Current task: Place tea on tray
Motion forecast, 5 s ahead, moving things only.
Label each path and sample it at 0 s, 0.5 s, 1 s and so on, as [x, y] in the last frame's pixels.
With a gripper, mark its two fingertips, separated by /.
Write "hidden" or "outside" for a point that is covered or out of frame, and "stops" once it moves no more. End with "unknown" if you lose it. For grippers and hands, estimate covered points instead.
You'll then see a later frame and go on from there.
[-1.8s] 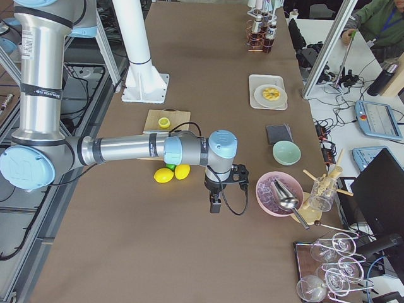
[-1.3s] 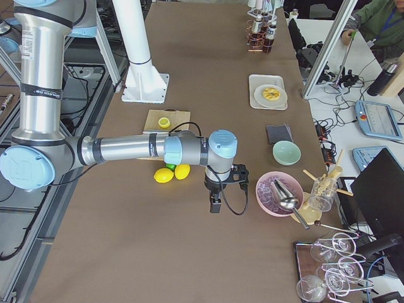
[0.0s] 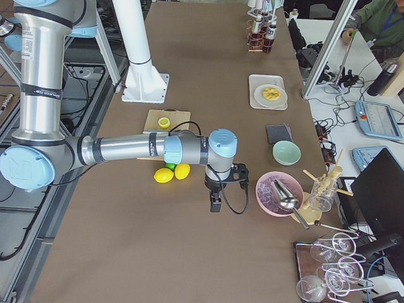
robot's left gripper: outside outside outside outside outside [240, 2]/[238, 6] [246, 11]/[246, 16] [255, 16]/[255, 22] stops

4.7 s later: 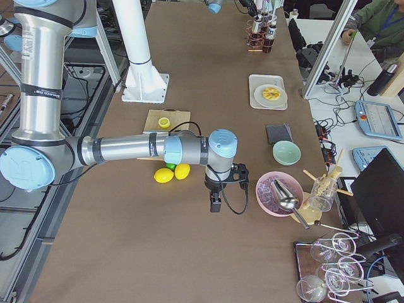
dark tea bottle with white cap: [256, 33] [256, 25] [257, 17] [253, 14] [248, 17] [240, 37] [232, 54] [226, 67] [221, 73] [218, 78] [219, 78]
robot's left gripper: [257, 18]/[257, 21] [258, 14]/[257, 17] outside/[258, 1] outside [250, 1]/[249, 2] [240, 23]/[237, 25] [233, 44]/[230, 46] [226, 53]/[223, 56] [219, 61]/[216, 63] [217, 64]/[214, 67] [218, 63]/[213, 67]

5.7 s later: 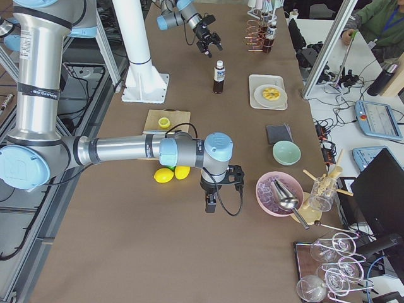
robot's left gripper: [220, 52]/[210, 59] [234, 35]/[227, 39] [238, 18]/[232, 21] [237, 8]/[231, 13] outside/[230, 4] stops
robot's right gripper: [206, 189]/[208, 210] [215, 180]/[218, 200] [230, 150]/[238, 168] [238, 112]/[246, 127] [230, 72]/[238, 85] [213, 59]/[220, 69] [208, 56]/[215, 66] [214, 57]/[220, 66] [216, 57]/[222, 65] [218, 61]/[223, 67] [218, 61]/[223, 68]

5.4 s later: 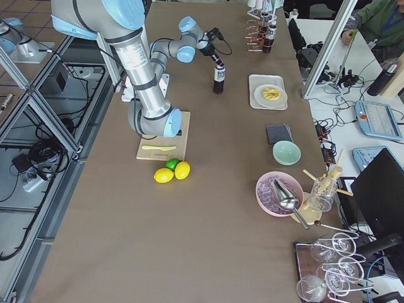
dark tea bottle with white cap: [219, 78] [230, 70] [242, 63] [253, 56] [259, 57] [265, 60] [265, 64] [266, 68] stops
robot's left gripper: outside/[227, 3] outside/[227, 3] outside/[226, 3] outside/[225, 3] [223, 1]/[222, 6] stops
robot's right gripper: [219, 63]/[222, 66] [223, 55]/[225, 58] [240, 43]/[242, 46] [257, 40]/[259, 43] [266, 41]/[267, 45] [270, 48]/[271, 51] [271, 55]/[272, 58] [270, 56]/[271, 59] [267, 46]/[271, 55] [266, 34]/[270, 45] [255, 60]/[259, 71]

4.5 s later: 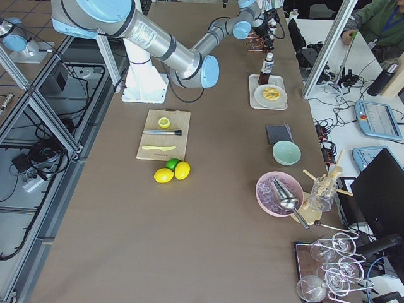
robot's right gripper: [267, 35]/[271, 45] [256, 58]/[260, 69] [239, 113]/[242, 126] [213, 175]/[218, 194] [200, 202]/[202, 224] stops

